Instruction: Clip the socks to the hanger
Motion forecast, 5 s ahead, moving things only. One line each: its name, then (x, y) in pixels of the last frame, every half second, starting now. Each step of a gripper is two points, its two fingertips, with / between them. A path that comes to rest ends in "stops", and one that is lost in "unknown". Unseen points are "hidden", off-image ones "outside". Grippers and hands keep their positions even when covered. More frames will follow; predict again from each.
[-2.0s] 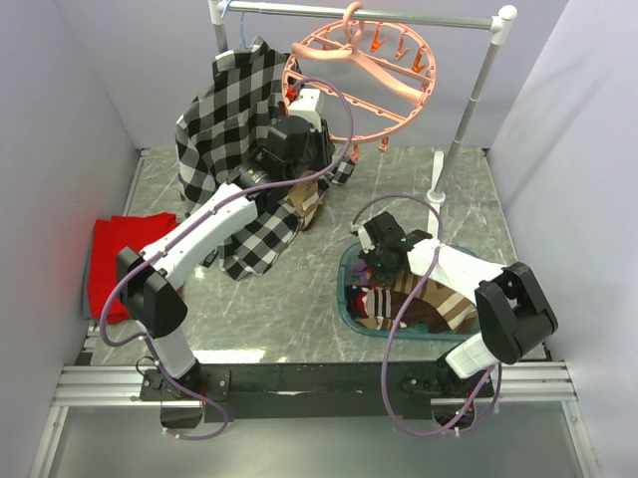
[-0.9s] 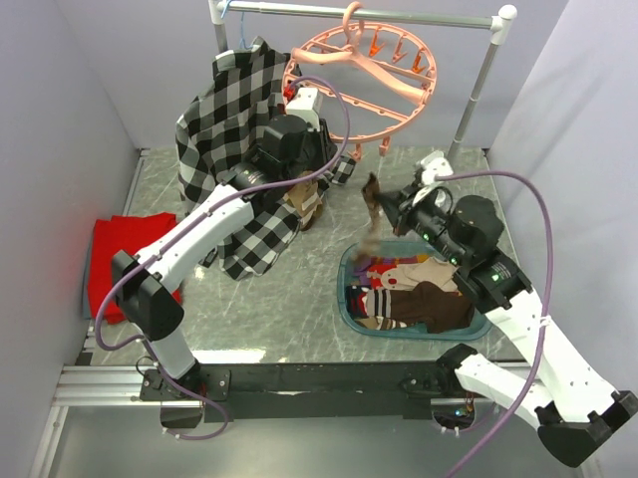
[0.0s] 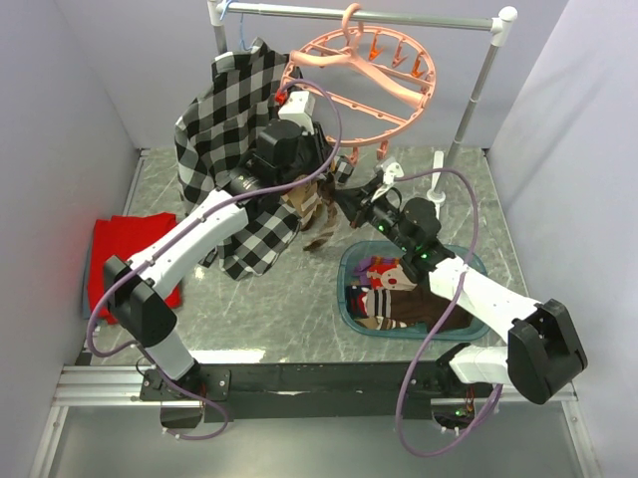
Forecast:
tan striped sock: (325, 214) (342, 215) (342, 217) (343, 215) (343, 213) (342, 210) (338, 206) (335, 206) (330, 202) (336, 192) (334, 193)
robot's left gripper: (327, 151)/(334, 151) (326, 149)/(333, 149) (327, 150)/(334, 151) (328, 151)/(335, 152) (328, 150)/(335, 151) (329, 151)/(336, 152) (330, 151)/(337, 153) (327, 151)/(341, 154) (322, 151)/(335, 153) (317, 150)/(331, 152) (311, 153)/(333, 156)
robot's right gripper: (332, 191)/(332, 191) (335, 189)/(335, 189) (338, 189)/(338, 189) (339, 184)/(339, 184) (341, 182)/(341, 182) (340, 180)/(340, 180) (340, 175)/(340, 175) (339, 170)/(339, 170) (343, 176)/(357, 168) (382, 159)/(400, 150) (372, 154)/(388, 143)

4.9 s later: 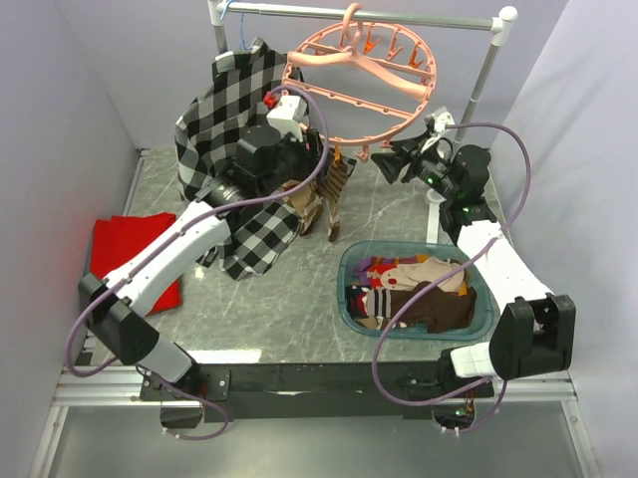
tan striped sock: (335, 192) (329, 195) (312, 195) (328, 192) (335, 191) (335, 191) (334, 191) (333, 191) (314, 190) stops
robot's left gripper: (313, 153)/(333, 156) (315, 159)/(340, 162) (317, 159)/(335, 159) (323, 154)/(339, 153) (326, 159)/(347, 158) (353, 158)/(377, 159) (357, 154)/(374, 154) (359, 152)/(363, 152) (339, 148)/(343, 148) (336, 151)/(340, 152) (334, 150)/(338, 151)
robot's right gripper: (373, 154)/(389, 143) (353, 154)/(368, 144) (339, 161)/(349, 154) (334, 164)/(344, 157) (366, 165)/(383, 157) (400, 191)/(425, 190) (393, 212)/(417, 211) (380, 206)/(400, 199) (354, 189)/(369, 177) (345, 175)/(356, 160) (338, 168)/(351, 154)

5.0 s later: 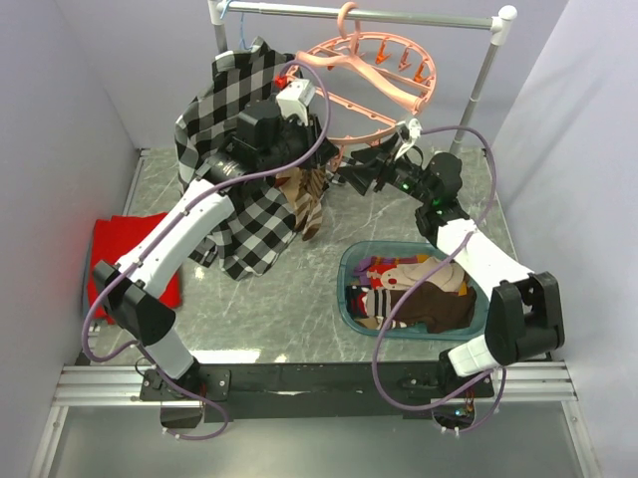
robot's left gripper: (333, 149)/(338, 150) (333, 151)/(338, 152) (331, 148)/(338, 149) (311, 153)/(332, 151) (308, 148)/(331, 144) (315, 151)/(336, 148) (323, 153)/(334, 151) (319, 152)/(335, 150) (321, 151)/(335, 149) stops
robot's right gripper: (337, 168)/(350, 154) (329, 171)/(339, 157) (327, 168)/(332, 161) (320, 165)/(325, 161) (322, 164)/(328, 161) (322, 165)/(328, 161) (321, 167)/(326, 164) (324, 166)/(330, 163) (326, 166)/(332, 163) (325, 167)/(331, 164) (322, 190)/(343, 178)

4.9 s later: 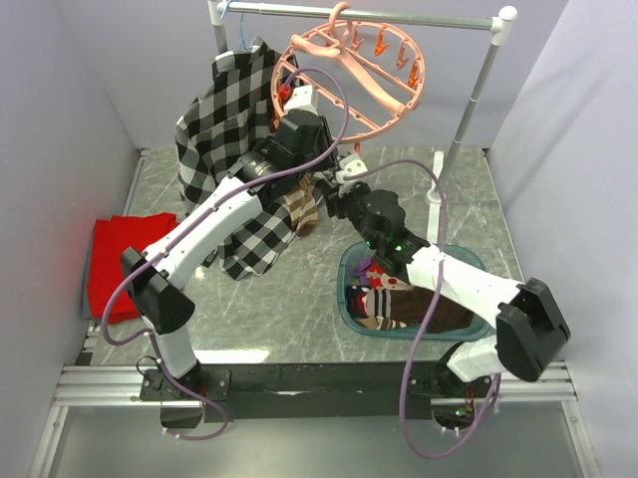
brown sock with striped cuff: (410, 307) (410, 307) (410, 307) (410, 307) (411, 307) (416, 301) (428, 284) (398, 244) (359, 199) (343, 201) (337, 211)
robot's right gripper: (321, 186)/(338, 176) (338, 215)/(361, 199) (361, 249)/(382, 239) (371, 286)/(385, 279) (369, 307)/(381, 300) (386, 292)/(386, 292) (407, 253)/(407, 253) (391, 215)/(391, 215) (362, 168)/(362, 168) (346, 167)/(346, 167) (339, 190)/(339, 190)

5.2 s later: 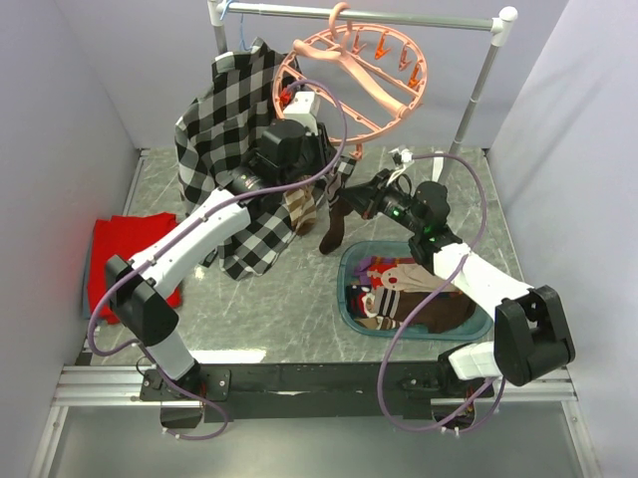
pink round clip hanger: (350, 80) (351, 80) (352, 80) (352, 80) (352, 80) (351, 80) (351, 79) (351, 79) (364, 81) (382, 86) (386, 89)
tan striped sock: (302, 194) (302, 194) (302, 194) (302, 194) (303, 194) (305, 195) (309, 196) (310, 197) (305, 194) (312, 189) (323, 187)
brown sock with striped cuff: (336, 211) (338, 210) (341, 203) (340, 200) (341, 198) (337, 196) (337, 192) (336, 190) (334, 190) stops
robot's left gripper: (327, 151)/(335, 152) (328, 151)/(336, 152) (329, 151)/(337, 153) (329, 152)/(337, 153) (329, 151)/(338, 152) (325, 154)/(339, 155) (322, 154)/(330, 155) (319, 157)/(328, 158) (311, 152)/(322, 152) (307, 133)/(324, 134) (293, 146)/(319, 143)
robot's right gripper: (340, 190)/(340, 190) (342, 189)/(342, 189) (341, 178)/(341, 178) (341, 177)/(341, 177) (340, 170)/(340, 170) (341, 175)/(344, 174) (368, 163)/(382, 154) (356, 158)/(365, 145) (356, 157)/(358, 154) (356, 154)/(359, 151) (345, 162)/(348, 159)

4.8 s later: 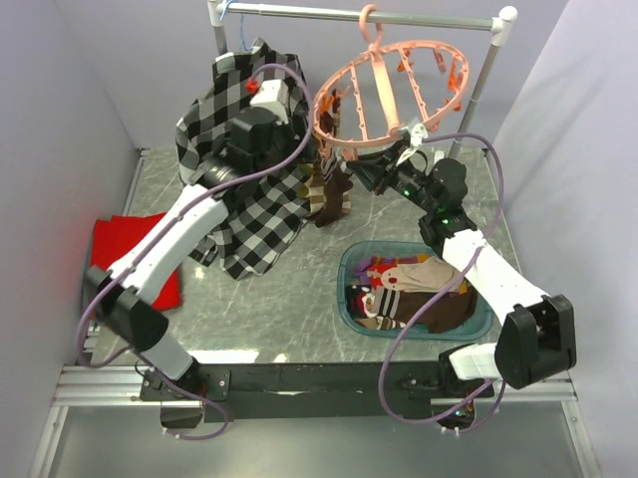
pink round clip hanger: (389, 90) (381, 87) (375, 86) (374, 84) (368, 83) stops
brown sock with striped cuff: (334, 189) (324, 193) (317, 196) stops
brown sock with striped cuff: (423, 309) (423, 309) (423, 309) (423, 309) (423, 309) (423, 309) (423, 309) (423, 309) (424, 309) (419, 300) (379, 247)
robot's left gripper: (293, 144)/(318, 143) (322, 154)/(344, 152) (335, 155)/(353, 153) (341, 156)/(348, 155) (338, 152)/(345, 152) stops
robot's right gripper: (347, 162)/(350, 158) (341, 161)/(344, 158) (339, 163)/(342, 160) (339, 164)/(342, 162) (341, 186)/(353, 176) (373, 231)/(389, 226) (374, 287)/(387, 282) (375, 294)/(385, 291) (376, 298)/(381, 296) (380, 286)/(380, 286) (377, 227)/(377, 227)

